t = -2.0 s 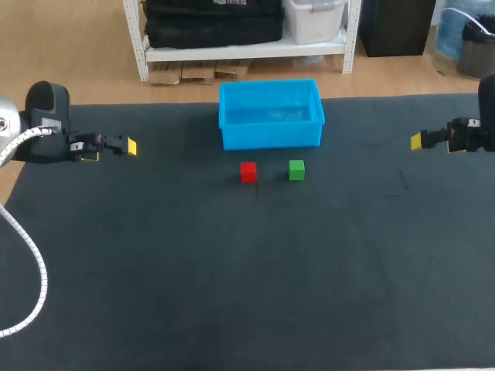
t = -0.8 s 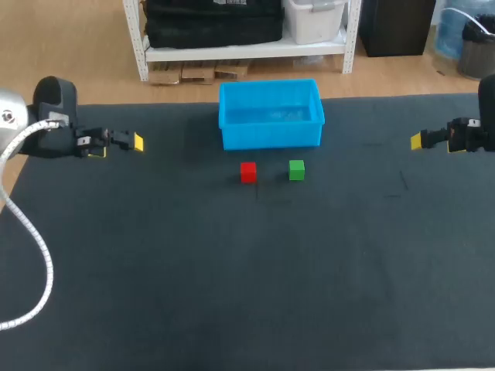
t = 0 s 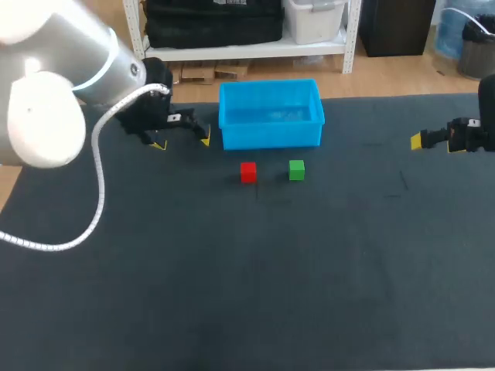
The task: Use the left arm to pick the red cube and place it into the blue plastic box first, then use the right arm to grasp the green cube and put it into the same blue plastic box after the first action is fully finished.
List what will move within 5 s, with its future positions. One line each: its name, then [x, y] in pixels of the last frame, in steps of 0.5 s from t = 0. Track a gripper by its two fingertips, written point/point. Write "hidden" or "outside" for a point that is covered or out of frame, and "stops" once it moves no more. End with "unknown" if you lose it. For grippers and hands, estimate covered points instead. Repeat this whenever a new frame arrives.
robot's left gripper: [163, 146]/[204, 143] [166, 146]/[208, 142] [184, 148]/[226, 140] [193, 158]/[234, 151] [195, 172]/[235, 167] [197, 173]/[237, 169] [199, 170]/[239, 166] [205, 168]/[245, 165] [221, 165]/[260, 163] [224, 166]/[263, 164] [227, 170]/[266, 168]

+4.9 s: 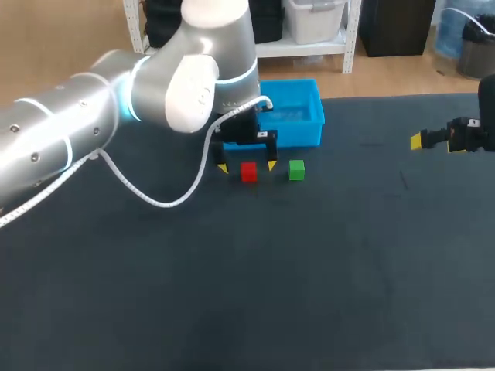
red cube: [249, 172] [249, 172] [249, 170] [243, 154] [220, 150] [197, 151] [192, 151] [190, 134] [207, 114] [223, 93] [234, 91]
robot's left gripper: [226, 170]/[266, 168] [233, 172]/[263, 171] [240, 172]/[254, 172] [237, 154]/[251, 154] [210, 141]/[225, 142] [189, 151]/[204, 151] [184, 150]/[199, 150] [185, 133]/[199, 133] [204, 105]/[218, 106] [220, 91]/[234, 91] [230, 90]/[244, 90]

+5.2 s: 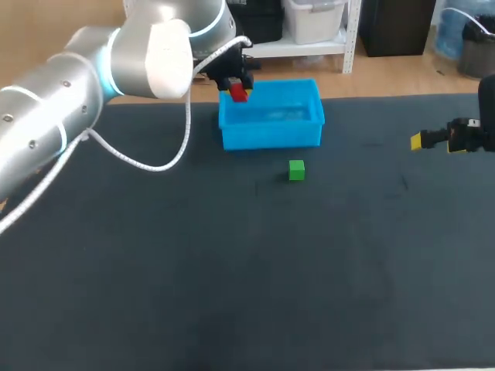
red cube: [238, 93] [242, 105] [245, 111] [253, 124] stops
robot's left gripper: [232, 93]/[245, 93] [235, 107]/[248, 107] [239, 111]/[252, 110] [231, 107]/[267, 106] [226, 102]/[264, 102] [217, 97]/[256, 99] [204, 109]/[244, 112] [192, 123]/[231, 127] [179, 129]/[218, 132] [168, 137]/[206, 139] [156, 156]/[191, 162]

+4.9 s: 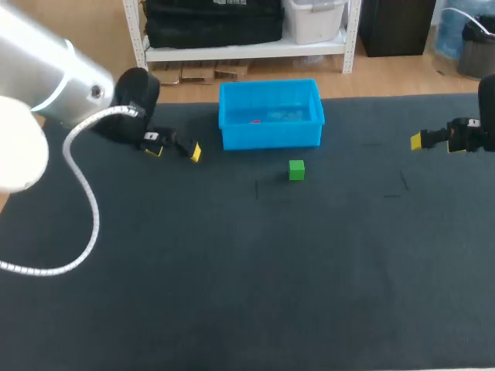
robot's left gripper: [159, 152]/[194, 158] [152, 158]/[186, 164] stops
robot's right gripper: [413, 146]/[447, 149] [413, 146]/[447, 149] [399, 140]/[434, 135] [334, 148]/[372, 134] [312, 155]/[352, 137] [309, 164]/[353, 147] [295, 164]/[340, 158] [286, 162]/[330, 157] [282, 171]/[323, 165] stops

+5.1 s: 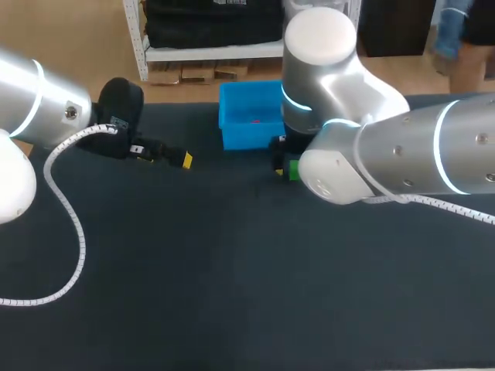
green cube: [296, 170] [301, 168] [304, 156] [306, 131] [310, 124] [300, 109] [290, 99] [288, 98] [289, 101] [287, 115] [285, 125]
robot's right gripper: [283, 173]/[319, 167] [295, 172]/[308, 170] [296, 159]/[310, 157] [297, 128]/[311, 127] [302, 125]/[318, 124] [291, 110]/[307, 108] [279, 96]/[293, 95] [279, 97]/[293, 96] [281, 100]/[293, 99] [280, 106]/[299, 105] [271, 97]/[309, 93]

